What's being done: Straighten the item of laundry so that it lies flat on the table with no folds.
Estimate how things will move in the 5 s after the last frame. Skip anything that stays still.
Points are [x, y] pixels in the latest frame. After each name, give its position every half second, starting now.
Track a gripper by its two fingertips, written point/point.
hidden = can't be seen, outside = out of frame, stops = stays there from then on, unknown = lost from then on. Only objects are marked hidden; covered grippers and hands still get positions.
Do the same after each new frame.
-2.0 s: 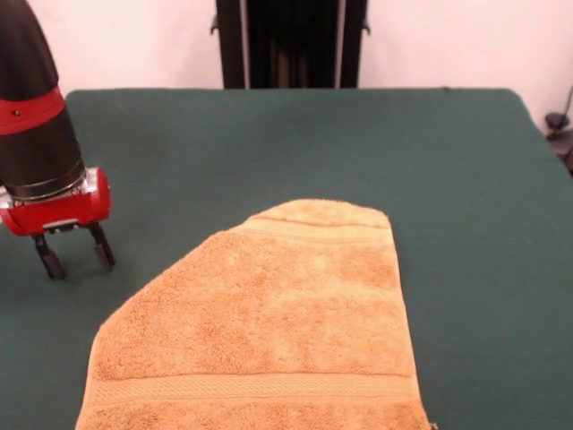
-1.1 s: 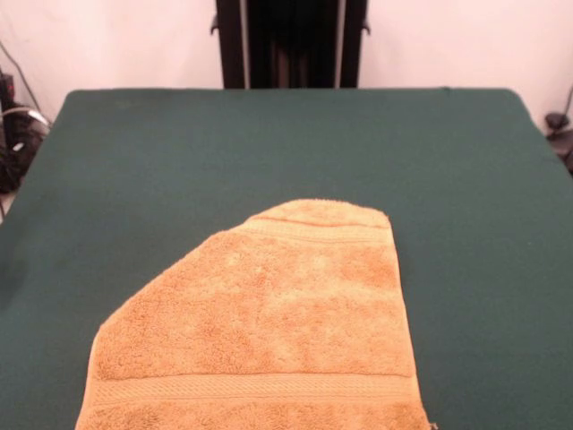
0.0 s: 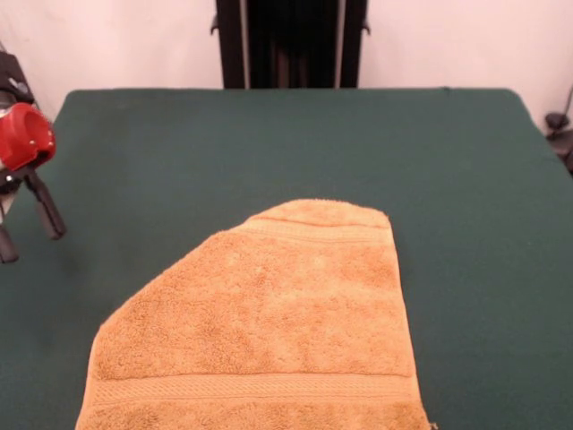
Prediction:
gripper: [55, 235]/[20, 253] [77, 232]/[38, 250] [84, 232]/[44, 251] [90, 236]/[52, 254] [94, 240]/[58, 257] [106, 250]/[71, 267] [136, 259]/[106, 277] [174, 253]/[147, 272] [192, 250]/[166, 271] [203, 251]/[179, 272] [201, 251]/[176, 273]

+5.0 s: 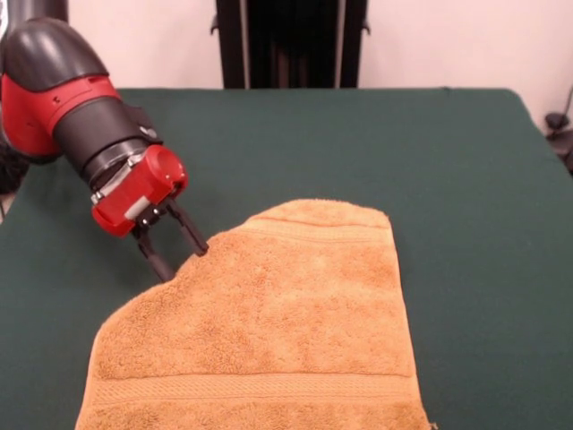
orange towel: [261, 330] [261, 330] [261, 330] [261, 330] [261, 330] [259, 329] [259, 329] [259, 329] [239, 318] [194, 294] [131, 238]
gripper: [204, 251]/[179, 273] [195, 253]/[167, 273] [206, 262]/[174, 279] [199, 267]/[168, 283] [198, 279]/[165, 294] [176, 290]/[176, 290] [177, 292]/[177, 292] [178, 293]/[178, 293] [173, 292]/[173, 292] [133, 261]/[133, 261] [71, 179]/[71, 179]

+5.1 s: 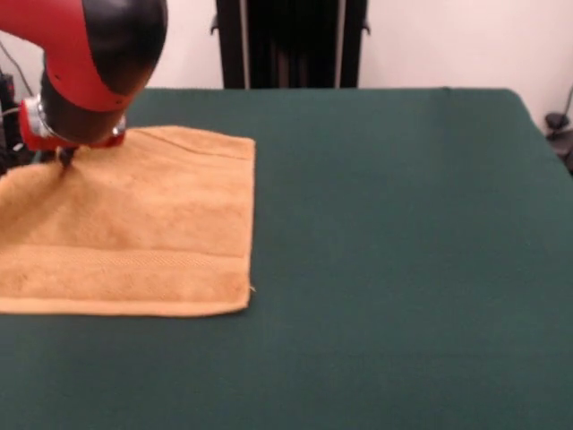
orange towel: [118, 225] [83, 195] [69, 182] [70, 180] [78, 178] stops
gripper: [61, 165]/[61, 165] [27, 125]/[27, 125] [15, 110]/[15, 110] [22, 113]/[22, 113] [35, 113]/[15, 112] [45, 114]/[13, 113] [42, 116]/[9, 114] outside outside outside [11, 165]/outside

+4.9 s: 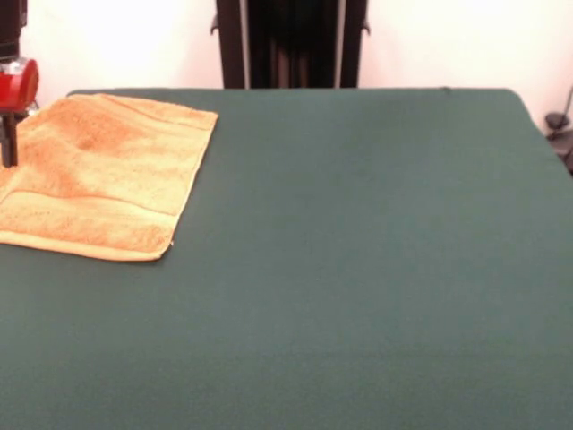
gripper: [3, 163]/outside [35, 164]/outside [84, 168]/[47, 165] [116, 164]/[116, 164] [106, 161]/[106, 161] [106, 172]/[106, 172] [93, 176]/[93, 176] [97, 187]/[97, 187] [126, 208]/[126, 208] [147, 211]/[147, 211] [154, 212]/[154, 212]

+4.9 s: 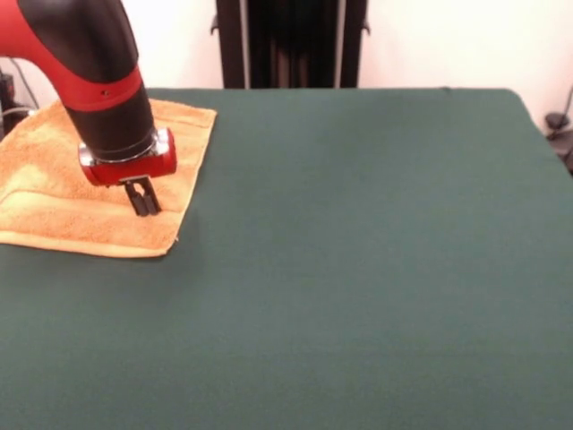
orange towel: [84, 177] [84, 177] [83, 178] [83, 179] [88, 188] [117, 222] [185, 271] [221, 289] [221, 289] [222, 293] [223, 296]
gripper: [154, 212]/[154, 212] [152, 213]/[152, 213] [149, 216]/[149, 216] [149, 217]/[149, 217] [151, 220]/[151, 220] [178, 266]/[178, 266] [299, 301]/[299, 301] [347, 322]/[347, 322] [348, 324]/[348, 324] [349, 331]/[349, 331] [348, 342]/[348, 342]

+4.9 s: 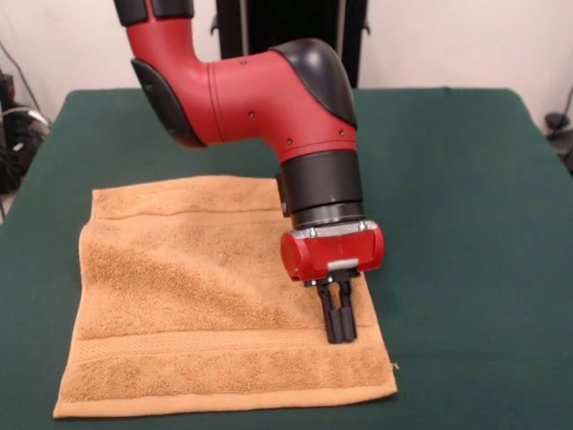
gripper: [349, 340]/[349, 340] [345, 351]/[345, 351] [333, 349]/[333, 349] [310, 301]/[310, 301] [296, 255]/[296, 255] [253, 250]/[253, 250] [244, 228]/[244, 228] [246, 224]/[246, 224] [262, 223]/[262, 223] [280, 208]/[280, 208] [286, 202]/[286, 202]

